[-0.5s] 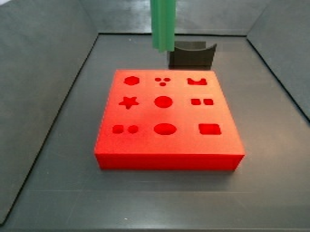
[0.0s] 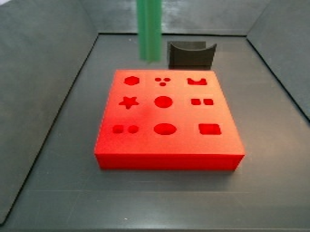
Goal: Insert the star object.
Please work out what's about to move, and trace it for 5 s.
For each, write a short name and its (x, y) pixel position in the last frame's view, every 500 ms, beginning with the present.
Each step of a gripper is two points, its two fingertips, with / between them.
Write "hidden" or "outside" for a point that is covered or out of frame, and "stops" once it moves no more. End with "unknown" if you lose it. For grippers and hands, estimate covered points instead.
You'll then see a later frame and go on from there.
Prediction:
green star peg: (149, 14) (144, 31) (138, 49) (136, 50) (134, 47) (132, 50) (131, 55) (129, 61) (124, 62) (122, 67) (121, 85)
gripper: outside (152, 20)/(127, 21) (150, 33)/(128, 36) (143, 28)/(119, 31) (144, 29)/(120, 32) (143, 27)/(119, 31) (140, 36)/(117, 39) (139, 45)/(116, 49) (132, 46)/(109, 49) (132, 51)/(110, 55) (130, 70)/(108, 75)

